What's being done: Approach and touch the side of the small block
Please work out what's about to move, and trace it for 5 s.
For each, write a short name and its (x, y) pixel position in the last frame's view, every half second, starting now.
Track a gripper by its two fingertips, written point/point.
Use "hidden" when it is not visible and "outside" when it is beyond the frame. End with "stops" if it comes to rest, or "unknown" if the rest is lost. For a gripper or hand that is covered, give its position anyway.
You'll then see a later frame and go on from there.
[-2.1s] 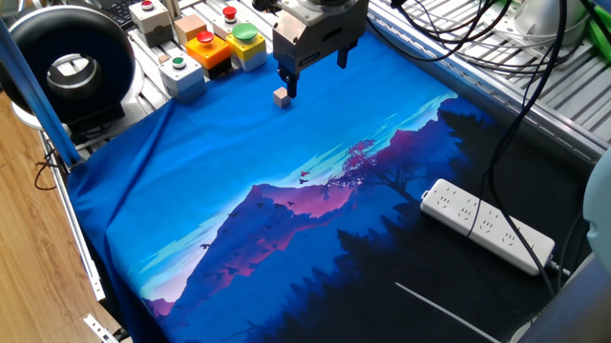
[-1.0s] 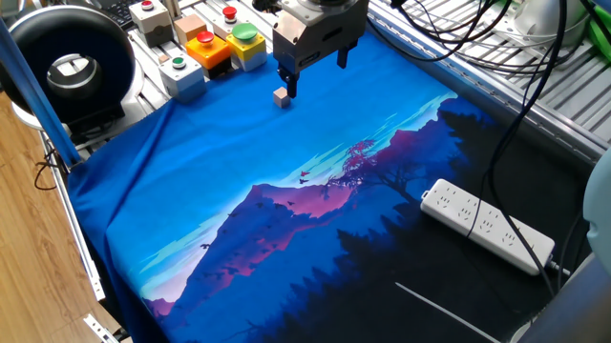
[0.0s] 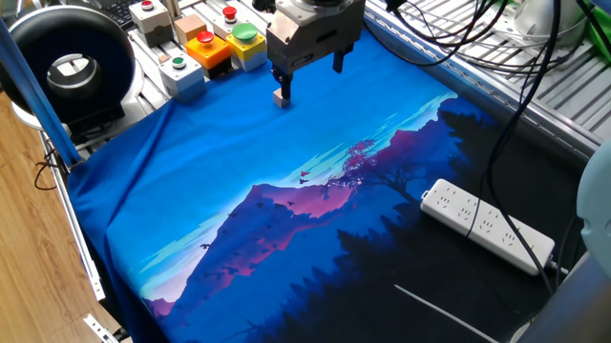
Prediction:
gripper: (312, 85)/(315, 83) (294, 76)/(297, 74) (287, 81)/(290, 79) (251, 89)/(289, 72) (263, 84)/(280, 76) (274, 88)/(277, 87) (272, 99)/(307, 75) (274, 96)/(304, 73) (285, 88)/(303, 76) (282, 87)/(300, 75) (281, 87)/(299, 75)

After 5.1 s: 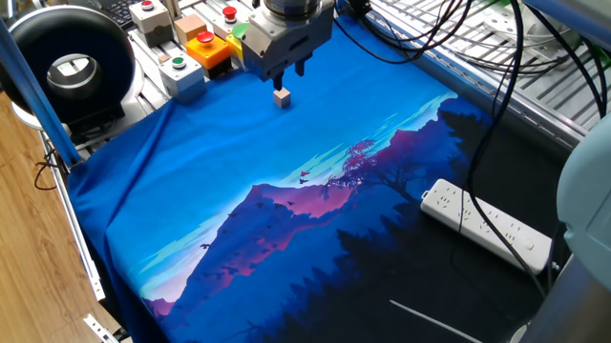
gripper: (282, 86)/(298, 76) (288, 84)/(291, 82) (285, 86)/(288, 84) (285, 87)/(287, 85) (292, 92)/(295, 90) (298, 96)/(301, 94) (290, 98)/(293, 96) (282, 100)/(285, 98) (277, 97)/(279, 95) (274, 100)/(277, 98) (272, 101)/(275, 100)

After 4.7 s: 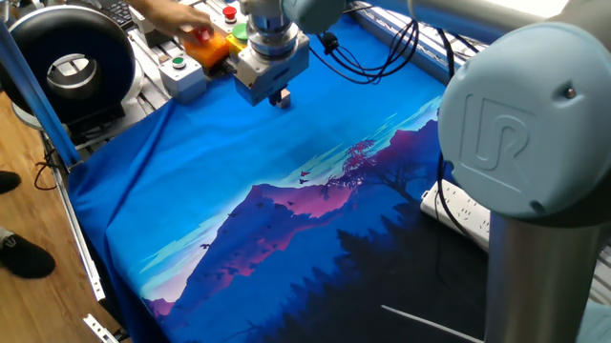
gripper: (273, 101)/(276, 99) (271, 102)/(274, 100) (262, 102)/(265, 101) (255, 99)/(258, 98) (259, 88)/(262, 87) (260, 93)/(263, 91) (263, 98)/(265, 97) (264, 100)/(266, 98) (268, 102)/(270, 100) stops

